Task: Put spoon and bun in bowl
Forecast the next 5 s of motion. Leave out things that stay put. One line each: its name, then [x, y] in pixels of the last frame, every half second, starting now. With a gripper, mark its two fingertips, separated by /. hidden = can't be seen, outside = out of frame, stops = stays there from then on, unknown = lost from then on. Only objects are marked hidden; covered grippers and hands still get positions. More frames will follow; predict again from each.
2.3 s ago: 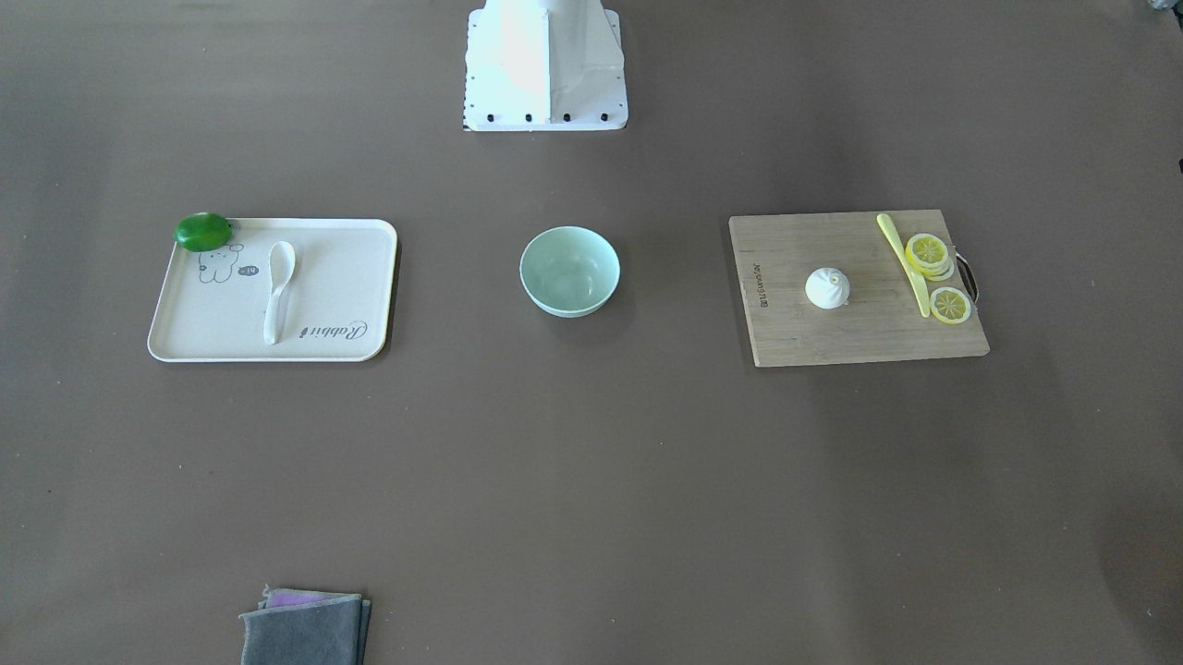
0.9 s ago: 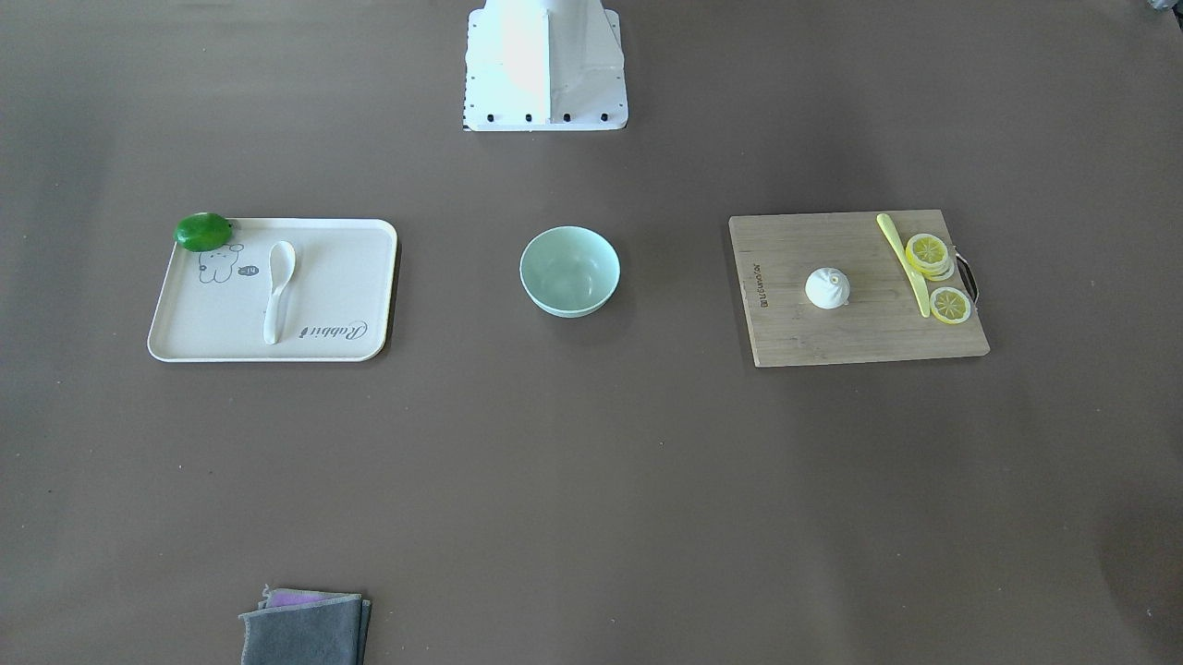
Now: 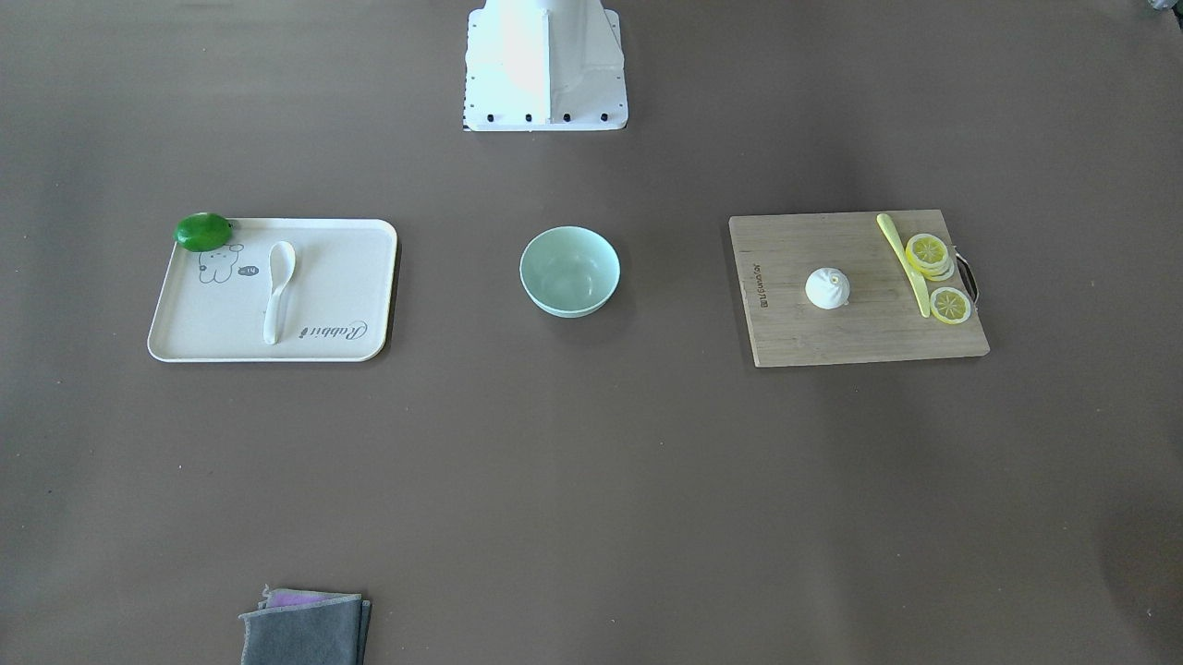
white spoon: [279, 290] [279, 290] [279, 290] [279, 290] [279, 290] [279, 290] [291, 291] [304, 292] [433, 283] [558, 275] [575, 266]
mint green bowl: [569, 272] [569, 272] [569, 272] [569, 272] [569, 272] [569, 272] [569, 272] [569, 272] [583, 272] [598, 272] [606, 272]
robot's left gripper: outside outside/[1141, 238] [1181, 280]/[1112, 241] [1180, 284]/[1110, 245] [1180, 290]/[1109, 251] [1180, 296]/[1109, 257] [1179, 297]/[1108, 257] [1178, 296]/[1108, 256] [1178, 297]/[1108, 257] [1176, 296]/[1107, 257] [1165, 300]/[1098, 261]
robot's right gripper: outside [1, 268]/outside [170, 307]/[89, 316] [263, 310]/[198, 314] [291, 317]/[240, 323] [287, 318]/[256, 321] [284, 318]/[266, 320] [317, 315]/[304, 315] [446, 293]/[435, 290] [555, 299]/[544, 295] [573, 286]/[562, 282]

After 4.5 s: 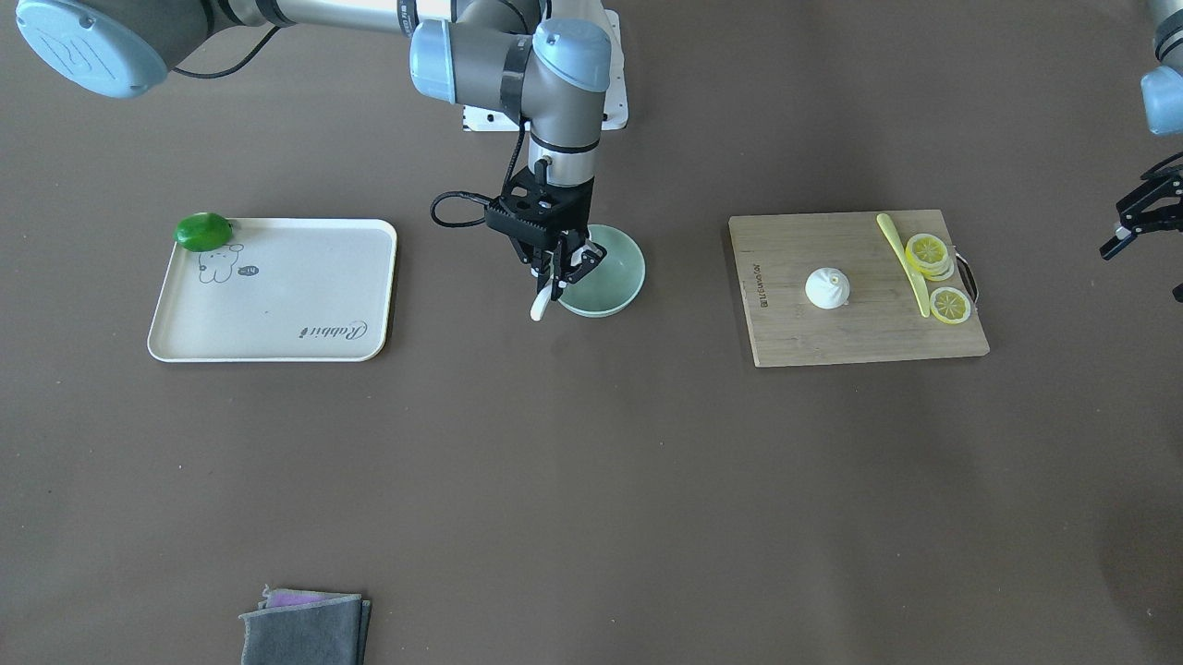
white spoon: [556, 275] [573, 267] [576, 261] [582, 272] [588, 286] stops
white bun: [828, 288] [828, 288] [828, 288] [828, 288] [828, 288] [828, 288] [828, 288] [828, 288] [827, 289] [818, 292] [781, 291]
robot's left gripper: [1176, 296]/[1107, 257] [1167, 299]/[1099, 260] [1156, 301]/[1089, 262] [1155, 302]/[1088, 262] [1154, 302]/[1087, 263] [1142, 299]/[1077, 259] [1011, 292]/[947, 256] [912, 299]/[851, 267] [867, 300]/[811, 274] [853, 305]/[811, 287] [804, 294]/[794, 289]
robot's right gripper: [552, 299]/[542, 295] [573, 288]/[562, 283] [573, 279]/[562, 275] [594, 284]/[583, 280] [607, 297]/[582, 287] [619, 293]/[554, 275] [486, 291]/[411, 284] [313, 303]/[231, 315] [225, 298]/[140, 318] stops

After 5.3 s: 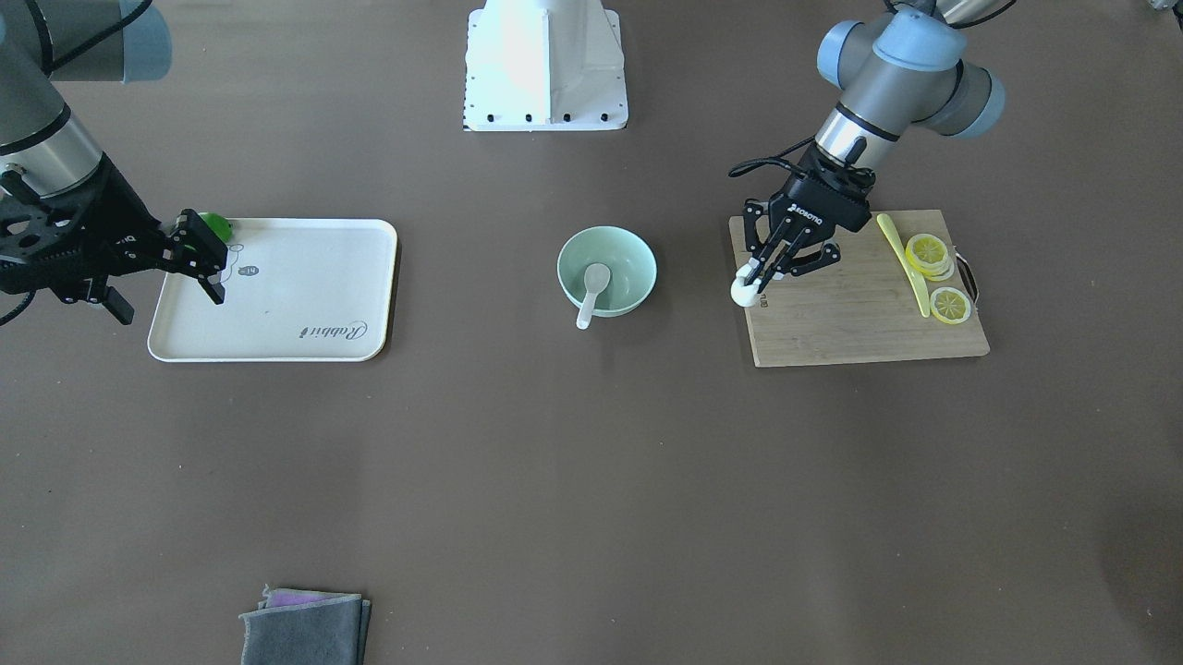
white bun: [747, 288] [703, 279] [660, 270] [617, 260] stops
robot's left gripper: [759, 290]/[752, 286] [650, 271]/[644, 267] [618, 261]/[597, 248] [635, 258]/[580, 222] [721, 295]/[662, 261] [911, 315]/[848, 279] [1133, 298]/[1058, 264] outside/[1168, 236] outside outside outside
robot's right gripper: [219, 300]/[134, 319] [219, 300]/[133, 320] [219, 300]/[134, 319] [211, 302]/[125, 320] [127, 307]/[35, 325] outside outside outside outside outside outside

